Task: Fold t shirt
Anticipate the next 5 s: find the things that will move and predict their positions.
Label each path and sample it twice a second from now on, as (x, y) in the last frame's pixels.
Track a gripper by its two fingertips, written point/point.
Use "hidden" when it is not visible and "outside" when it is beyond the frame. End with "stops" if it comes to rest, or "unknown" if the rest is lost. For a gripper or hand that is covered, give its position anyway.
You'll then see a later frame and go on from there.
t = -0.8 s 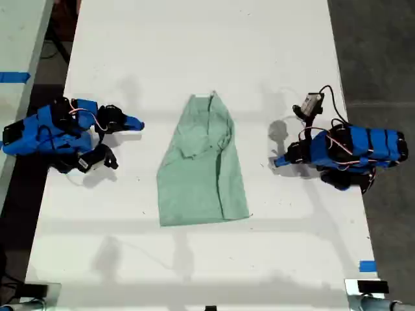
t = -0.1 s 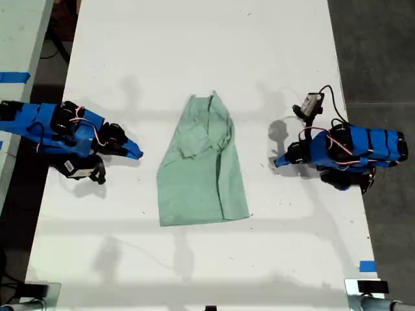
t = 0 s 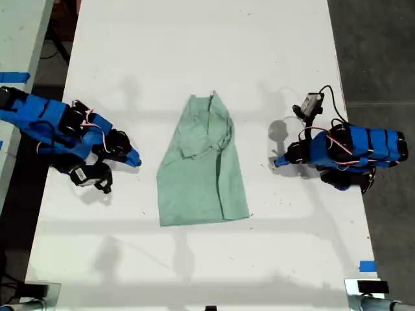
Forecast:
green t-shirt: (204, 166) (204, 166) (202, 166) (196, 166) (194, 166) (201, 163) stops
robot's left gripper: (141, 161)/(141, 161) (150, 195)/(154, 195) (160, 197)/(172, 197) (163, 195)/(163, 196) (159, 188)/(160, 188) (194, 184)/(195, 184) (210, 190)/(214, 191) (198, 177)/(206, 178) (155, 151)/(158, 150) (143, 145)/(143, 145) (144, 139)/(144, 139)

